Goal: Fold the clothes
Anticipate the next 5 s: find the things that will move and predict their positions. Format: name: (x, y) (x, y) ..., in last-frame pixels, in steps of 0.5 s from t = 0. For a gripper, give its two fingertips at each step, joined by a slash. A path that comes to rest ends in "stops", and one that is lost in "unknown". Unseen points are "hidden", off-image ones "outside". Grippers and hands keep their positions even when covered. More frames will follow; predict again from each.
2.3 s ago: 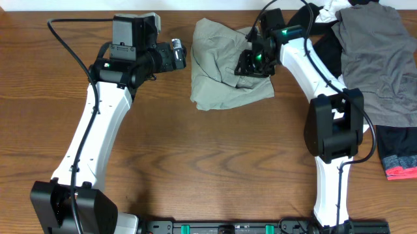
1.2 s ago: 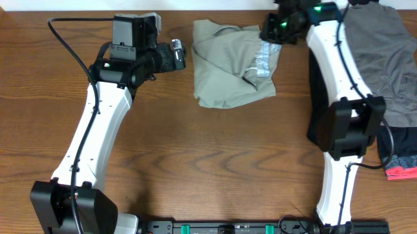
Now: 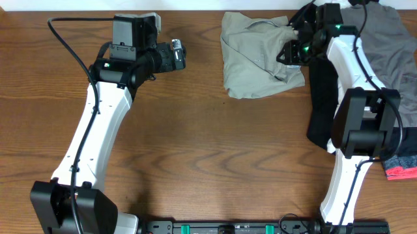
khaki folded shorts: (259, 56) (265, 56) (271, 57) (271, 57) (270, 56) (251, 61) (209, 80) (201, 85) (202, 83) (202, 81) (153, 73)
robot's left gripper: (156, 54)/(186, 50) (156, 54)/(186, 50) (156, 54)/(186, 50) (157, 57)/(187, 53) (151, 58)/(181, 56) (120, 58)/(151, 53) (107, 63)/(139, 56) (152, 68)/(179, 73) (208, 89)/(222, 100) (222, 93)/(223, 93) (183, 74)/(184, 74)
robot's right gripper: (278, 58)/(287, 59) (283, 49)/(283, 49) (294, 46)/(317, 43) (300, 42)/(300, 42) (280, 52)/(280, 52) (258, 56)/(258, 56) (197, 71)/(209, 59) outside (275, 5)/(297, 4) (276, 5)/(296, 4) (276, 9)/(295, 8)

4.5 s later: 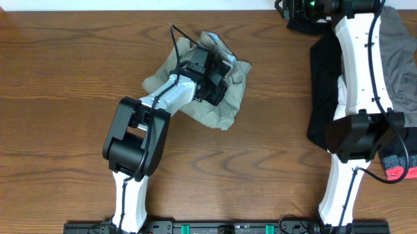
khaki folded shorts: (202, 81) (153, 73) (113, 66) (109, 67) (109, 62) (108, 57) stops
robot's left gripper: (222, 93)/(223, 93) (183, 74)/(184, 74) (134, 64)/(145, 69) (103, 70)/(133, 68) (108, 99)/(110, 99) (107, 87)/(108, 86) (100, 78)/(108, 74) (70, 66)/(100, 51) (63, 98)/(99, 82) (59, 104)/(97, 87) (61, 103)/(98, 86)
robot's right gripper: (276, 5)/(296, 4) (276, 9)/(295, 8) (276, 8)/(295, 8) (272, 12)/(293, 12) (267, 14)/(288, 14) (267, 14)/(288, 13) (267, 10)/(288, 9) (276, 5)/(307, 3) outside outside outside

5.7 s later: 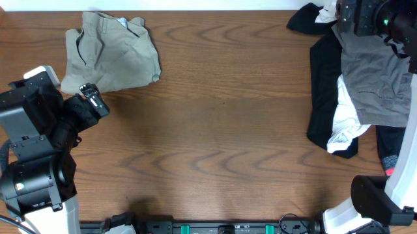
robot's left gripper: (61, 103)/(98, 86) (65, 107)/(103, 95) (90, 125)/(127, 121) (103, 134)/(137, 131) stops
robot's right gripper: (337, 4)/outside (338, 4)/outside (338, 4)/outside (338, 4)/outside (338, 4)/outside (338, 4)/outside (338, 7)/(387, 2) (315, 6)/outside (294, 93)/(329, 84) (288, 129)/(320, 121) (290, 137)/(322, 130)

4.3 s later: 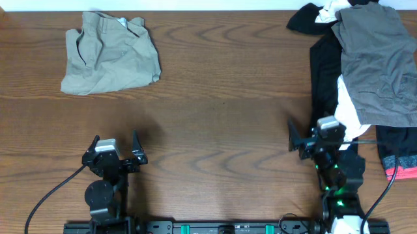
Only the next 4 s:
robot's right gripper: (289, 122)/(322, 114) (288, 135)/(321, 128) (293, 137)/(326, 131) (299, 132)/(336, 127) stops

